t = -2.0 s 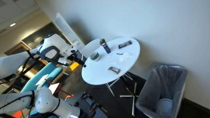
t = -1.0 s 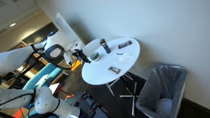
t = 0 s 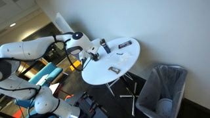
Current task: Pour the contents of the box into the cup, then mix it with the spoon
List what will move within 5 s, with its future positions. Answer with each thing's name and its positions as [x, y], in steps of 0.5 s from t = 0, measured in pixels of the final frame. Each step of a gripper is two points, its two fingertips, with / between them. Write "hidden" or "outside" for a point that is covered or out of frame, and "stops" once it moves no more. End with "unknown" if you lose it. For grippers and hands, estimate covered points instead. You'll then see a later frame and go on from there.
gripper: [98, 60]/[96, 52] [99, 59]/[99, 51] [100, 57]/[102, 50] [100, 57]/[103, 50] [100, 55]/[105, 49] [103, 52]/[109, 49] [105, 53]/[111, 50] [106, 52]/[113, 50] [106, 52]/[112, 50] [106, 53]/[112, 51] [108, 52]/[111, 51]

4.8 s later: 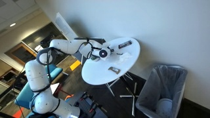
dark blue open box: [105, 47] [106, 46] [106, 45] hidden hidden [103, 50] [102, 50] [100, 50] [98, 50] stops
gripper: [107, 52]/[111, 51] [108, 52]/[111, 51] [108, 52]/[111, 50] [104, 53]/[106, 51] [99, 55]/[102, 52] [102, 56]/[104, 53] [107, 55]/[109, 52] [105, 53]/[106, 50] [102, 52]/[104, 48] stops

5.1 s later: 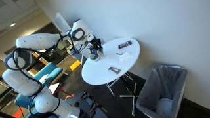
dark blue open box: [96, 51] [96, 50] [95, 49] [94, 49] [94, 49] [94, 49] [94, 49] [93, 48] stops
gripper: [101, 51]/[102, 48] [101, 49]/[102, 46] [99, 47]/[100, 45] [98, 47]/[99, 44] [98, 46]/[98, 44] [97, 46]/[98, 44] [97, 45]/[98, 43] [95, 43]/[97, 42] stops

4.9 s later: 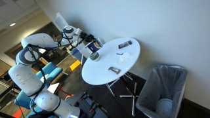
dark blue open box: [94, 47] [94, 48] [94, 49] [94, 48] [95, 47] [97, 45] [98, 44] [99, 44] [100, 43] [101, 44] [103, 44]
gripper: [96, 42]/[97, 40] [96, 43]/[97, 41] [97, 44]/[98, 42] [97, 45]/[98, 43] [98, 45]/[99, 43] [100, 45]/[102, 42] [101, 46]/[103, 43] [102, 47]/[104, 43] [103, 47]/[105, 44] [103, 48]/[105, 45] [105, 46]/[107, 44]

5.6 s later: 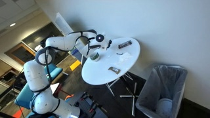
gripper: [107, 48]/[110, 45] [108, 49]/[111, 47] [109, 50]/[111, 47] [107, 49]/[112, 45] [103, 50]/[109, 46] [100, 53]/[106, 48] [100, 54]/[107, 49] [101, 53]/[108, 49] [105, 53]/[112, 49] [104, 52]/[111, 51] [105, 53]/[112, 53]

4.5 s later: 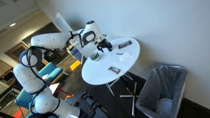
white plastic spoon: [111, 55] [111, 55] [111, 55] [111, 55] [111, 55] [111, 55] [110, 52] [103, 48] [98, 48] [96, 48] [95, 49]
gripper: [104, 52]/[111, 51] [106, 53]/[112, 53] [110, 53]/[116, 53] [109, 53]/[115, 53] [111, 53]/[114, 53] [112, 54]/[113, 54] [111, 52]/[112, 51] [103, 46]/[104, 46] [99, 46]/[99, 45] [96, 45]/[97, 45] [93, 45]/[94, 44]

